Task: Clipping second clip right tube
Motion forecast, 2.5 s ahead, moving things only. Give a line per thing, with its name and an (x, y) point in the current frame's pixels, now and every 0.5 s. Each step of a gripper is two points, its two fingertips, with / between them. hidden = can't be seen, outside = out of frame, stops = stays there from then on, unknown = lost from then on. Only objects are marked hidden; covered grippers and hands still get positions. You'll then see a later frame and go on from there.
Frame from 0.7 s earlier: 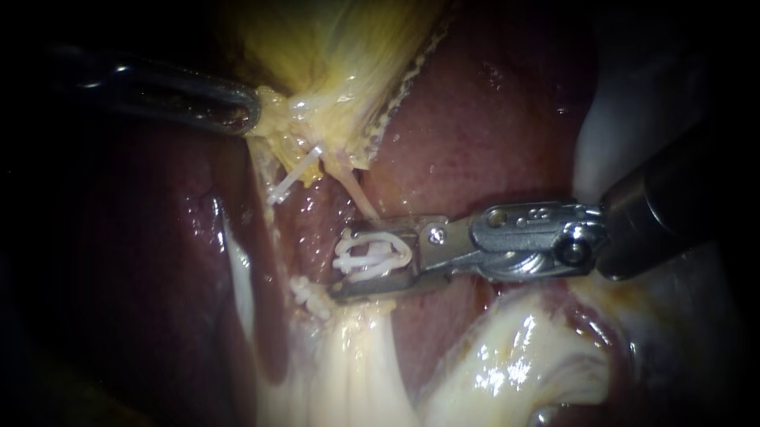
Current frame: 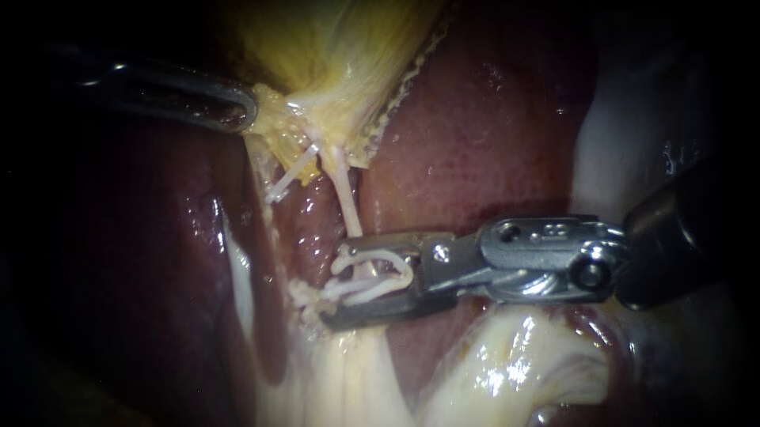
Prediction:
white surgical clip: (369, 276) (418, 256) (382, 249) (353, 269) (345, 283) (339, 286)
pale pink tissue tube: (353, 224) (347, 224) (345, 223) (341, 227) stops
right gripper: (341, 246)/(323, 320) (385, 227)/(370, 293) (347, 229)/(339, 283) (318, 253)/(308, 311) (305, 268)/(302, 325) (290, 287)/(290, 313)

